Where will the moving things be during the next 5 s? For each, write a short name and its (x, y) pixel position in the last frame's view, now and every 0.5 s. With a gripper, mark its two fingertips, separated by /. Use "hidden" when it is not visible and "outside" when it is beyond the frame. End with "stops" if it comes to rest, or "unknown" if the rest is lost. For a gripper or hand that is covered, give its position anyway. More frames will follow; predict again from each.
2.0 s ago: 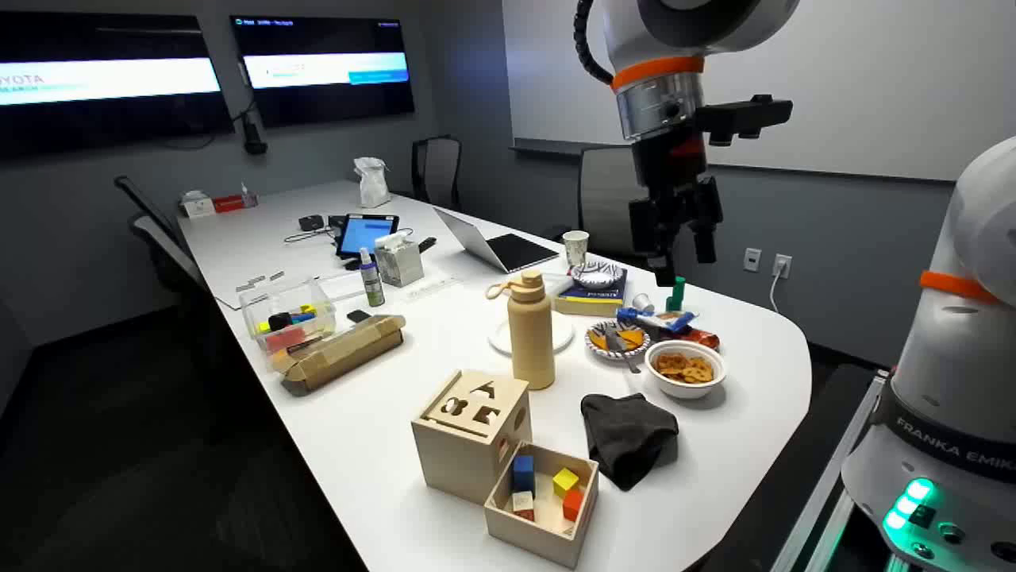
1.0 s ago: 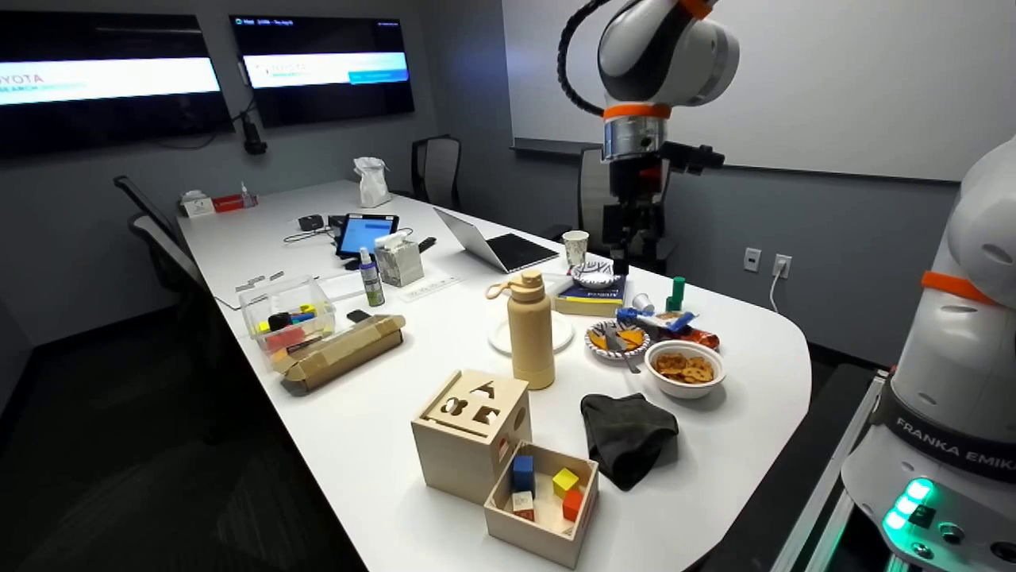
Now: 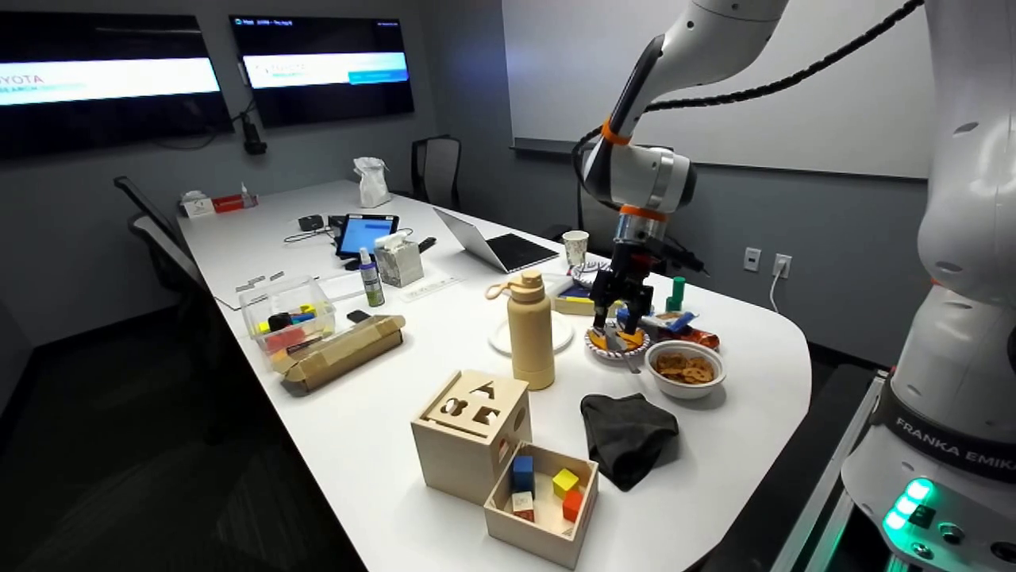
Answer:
metal fork: (619, 348) (619, 348) (619, 348) (619, 348) (619, 348) (619, 349) (618, 350) (617, 352) (617, 347) (622, 331) (622, 317)
gripper: (629, 334)/(601, 328) (629, 348)/(598, 343) (637, 357)/(602, 351) (636, 359)/(600, 353) (637, 366)/(600, 361) (634, 368)/(599, 365) (624, 372)/(610, 370) (617, 374)/(616, 374) (617, 371)/(616, 371) (630, 351)/(628, 350) (632, 333)/(631, 333)

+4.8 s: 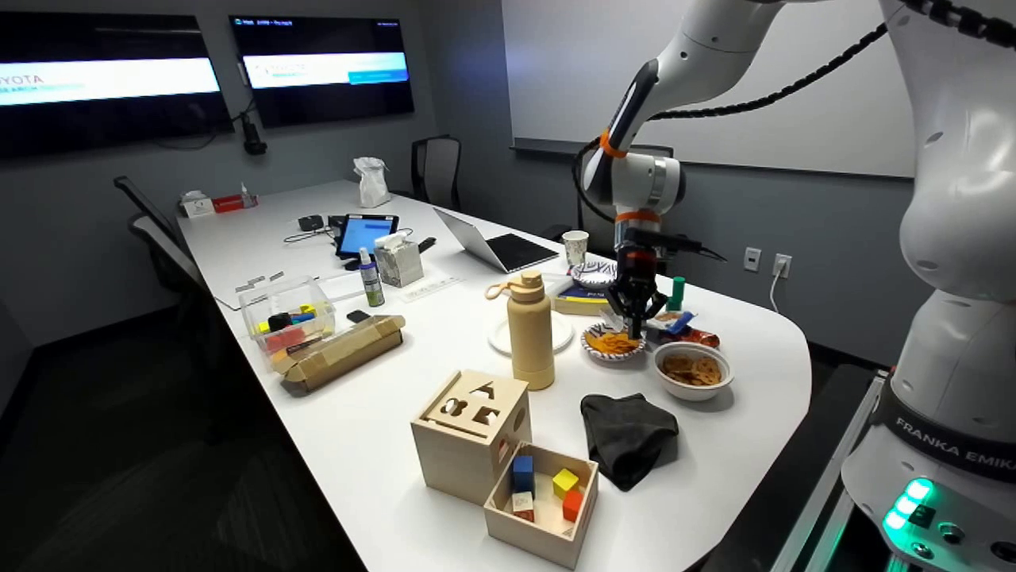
metal fork: (627, 319) (616, 315) (621, 327) (616, 333) (614, 335) (616, 336) (616, 336) (615, 335) (617, 336) (610, 340) (606, 337)

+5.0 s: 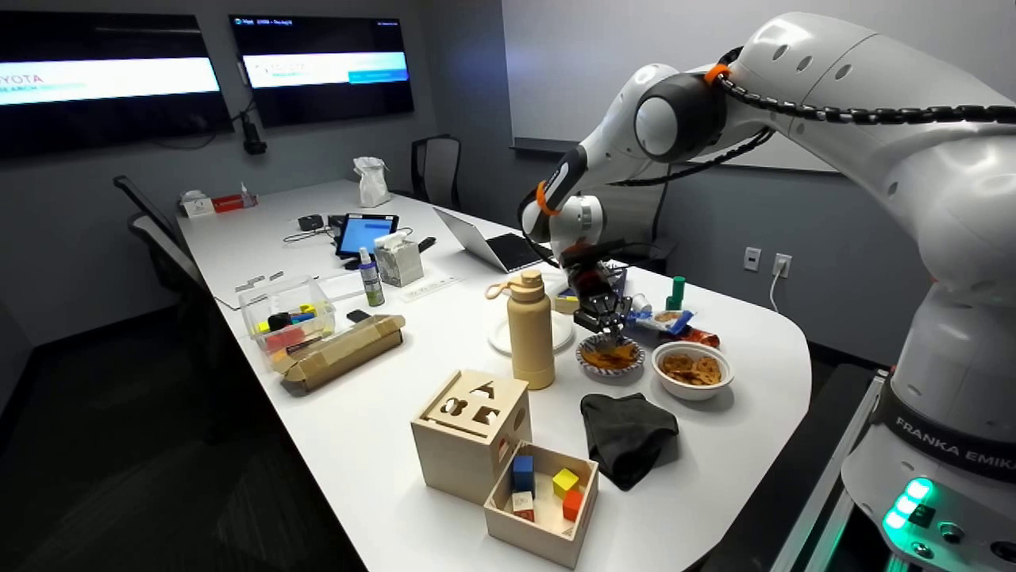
metal fork: (606, 337) (611, 335) (619, 340) (607, 343) (608, 339) (609, 339) (605, 340) (609, 336) (617, 327) (635, 314) (665, 326)
gripper: (623, 343)/(622, 343) (629, 341)/(627, 342) (635, 341)/(634, 341) (627, 345)/(626, 345) (622, 344)/(620, 345) (628, 343)/(627, 343) (617, 346)/(616, 346) (624, 343)/(623, 343) (626, 340)/(625, 340) (642, 316)/(640, 316) (675, 331)/(673, 331)

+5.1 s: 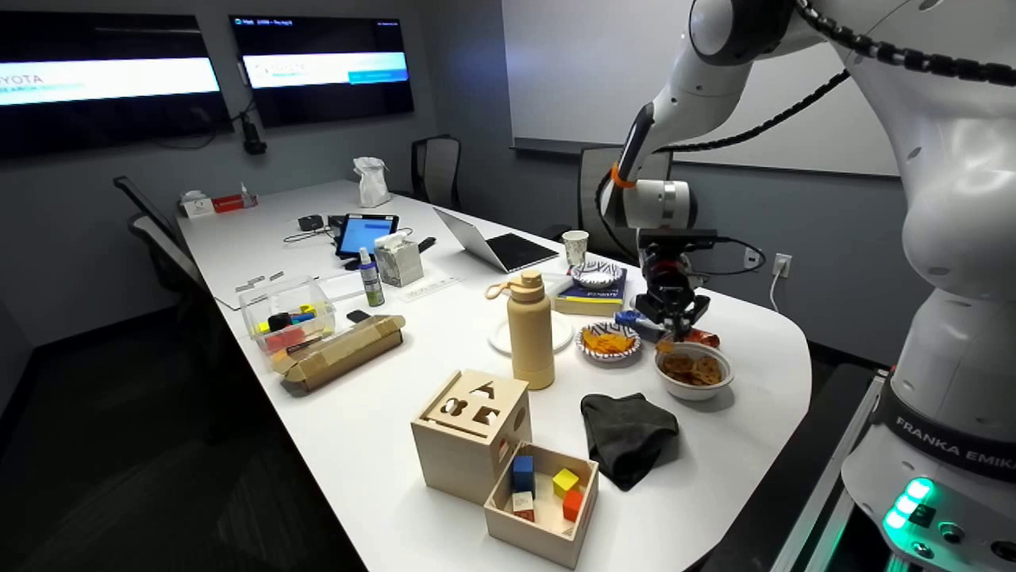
metal fork: (673, 331) (681, 339) (690, 347) (693, 357) (682, 358) (682, 354) stops
gripper: (684, 339)/(682, 339) (717, 356)/(715, 356) (707, 362)/(705, 362) (701, 373)/(699, 373) (688, 373)/(686, 373) (687, 367)/(685, 367) (690, 366)/(688, 366) (678, 362)/(676, 362) (680, 360)/(678, 360) (695, 370)/(693, 370) (684, 366)/(682, 366)

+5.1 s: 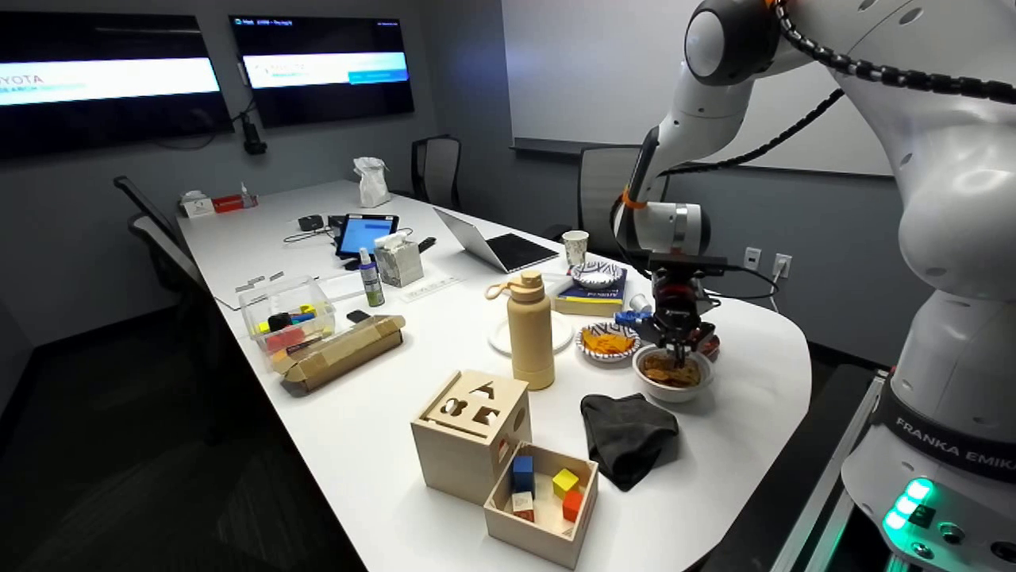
metal fork: (675, 354) (676, 353) (678, 352) (676, 351) (667, 348) (669, 348) (681, 351) (670, 349) (675, 348) (679, 340) (684, 332)
gripper: (683, 366)/(681, 365) (680, 362)/(678, 361) (691, 361)/(689, 361) (687, 353)/(685, 353) (677, 351)/(676, 351) (678, 353)/(676, 353) (690, 355)/(689, 356) (679, 354)/(677, 354) (685, 354)/(683, 354) (693, 349)/(691, 349) (694, 338)/(692, 338)

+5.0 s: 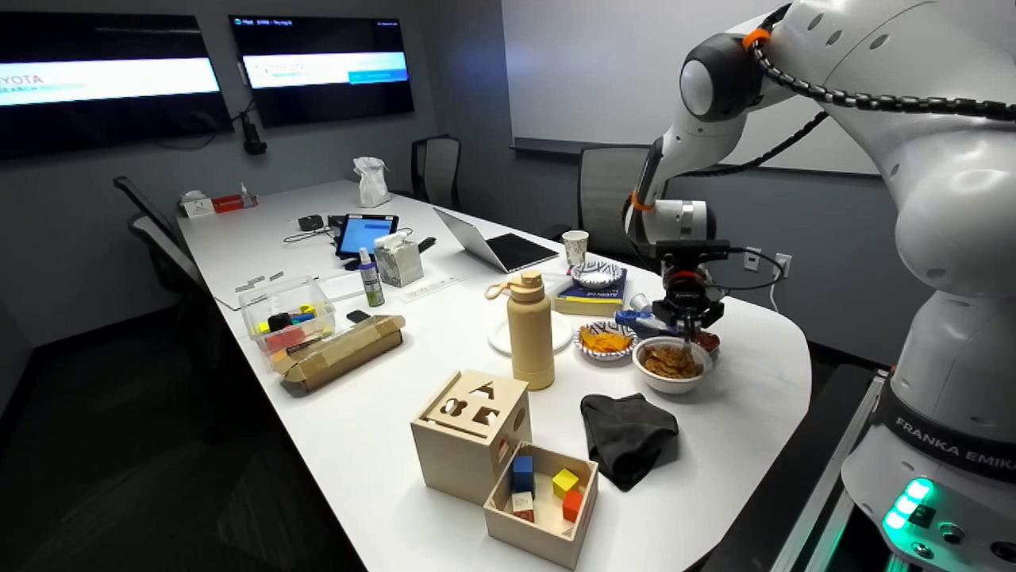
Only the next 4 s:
metal fork: (684, 332) (680, 302) (622, 273) (589, 287) (573, 303) (561, 320) (564, 332) (567, 344) (568, 351)
gripper: (694, 338)/(692, 338) (690, 307)/(689, 306) (630, 287)/(628, 287) (599, 303)/(598, 303) (581, 317)/(580, 317) (571, 334)/(570, 334) (569, 344)/(566, 345) (576, 335)/(554, 338) (583, 314)/(551, 317)

